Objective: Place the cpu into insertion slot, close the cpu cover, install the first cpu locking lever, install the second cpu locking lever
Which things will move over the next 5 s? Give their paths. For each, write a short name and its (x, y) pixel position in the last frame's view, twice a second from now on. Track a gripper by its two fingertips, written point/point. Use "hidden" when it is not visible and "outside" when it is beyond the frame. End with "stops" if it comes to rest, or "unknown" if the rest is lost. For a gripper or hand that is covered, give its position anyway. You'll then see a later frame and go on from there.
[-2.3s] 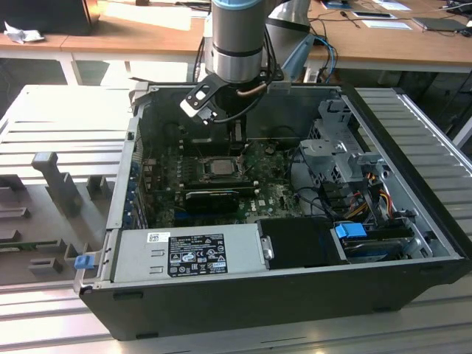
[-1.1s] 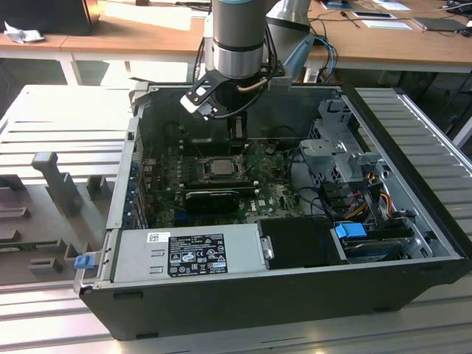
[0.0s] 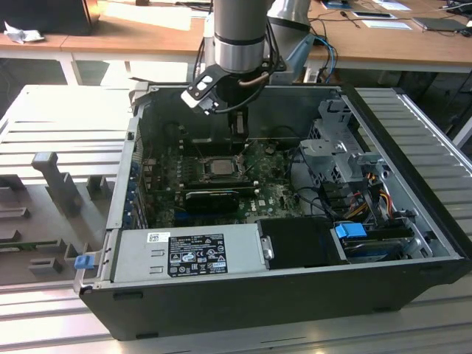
gripper: (236, 150)/(236, 150) (237, 148)/(237, 148) (238, 147)/(238, 147) (239, 147)/(239, 147) (240, 146)/(240, 146) (244, 146)/(244, 146) (250, 146)/(250, 146) (253, 146)/(253, 146) (255, 146)/(255, 146) (258, 146)/(258, 146) (263, 146)/(263, 146)

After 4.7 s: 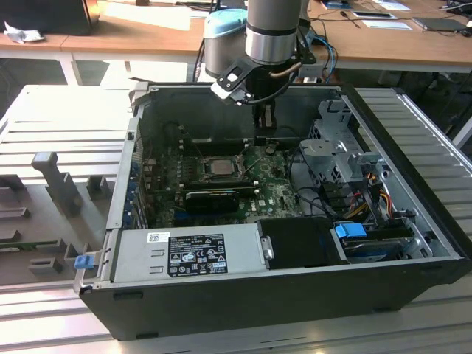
gripper: (260, 146)/(260, 146) (264, 146)/(264, 146) (266, 146)/(266, 146) (270, 146)/(270, 145) (273, 146)/(273, 145) (277, 146)/(277, 145) (282, 146)/(282, 146) (277, 150)/(277, 150) (273, 150)/(273, 150) (268, 150)/(268, 150) (264, 150)/(264, 150)

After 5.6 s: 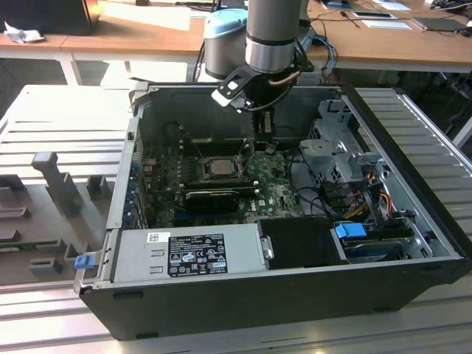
metal cpu cover: (246, 154) (244, 153) (243, 153) (241, 153) (235, 157) (225, 165) stops
gripper: (259, 151)/(259, 150) (256, 151)/(256, 151) (254, 151)/(254, 151) (251, 151)/(251, 151) (249, 151)/(249, 151) (248, 151)/(248, 151) (246, 151)/(246, 151) (244, 152)/(244, 151) (243, 152)/(242, 151) stops

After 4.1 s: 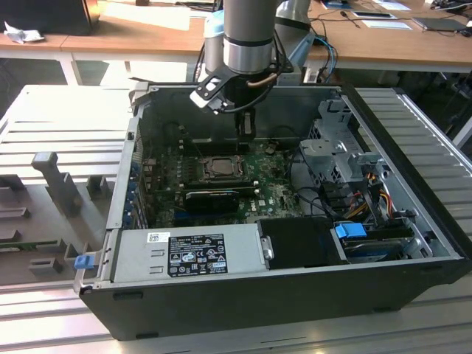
gripper: (242, 152)/(242, 151) (242, 152)/(242, 152) (239, 152)/(239, 152) (237, 152)/(237, 152) (235, 152)/(235, 152) (234, 152)/(234, 152) (233, 153)/(233, 152) (232, 153)/(232, 153) (230, 153)/(230, 153) stops

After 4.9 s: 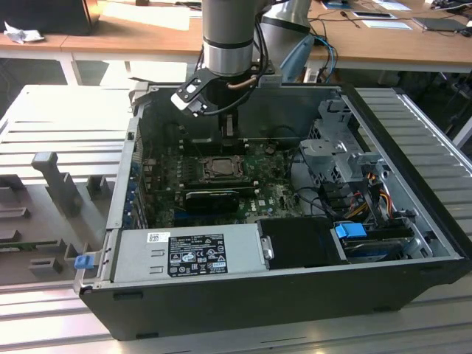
gripper: (228, 153)/(228, 153) (226, 154)/(226, 153) (224, 154)/(224, 154) (217, 154)/(217, 154) (213, 154)/(213, 154) (213, 150)/(213, 150) (213, 146)/(213, 146) (213, 140)/(213, 140) stops

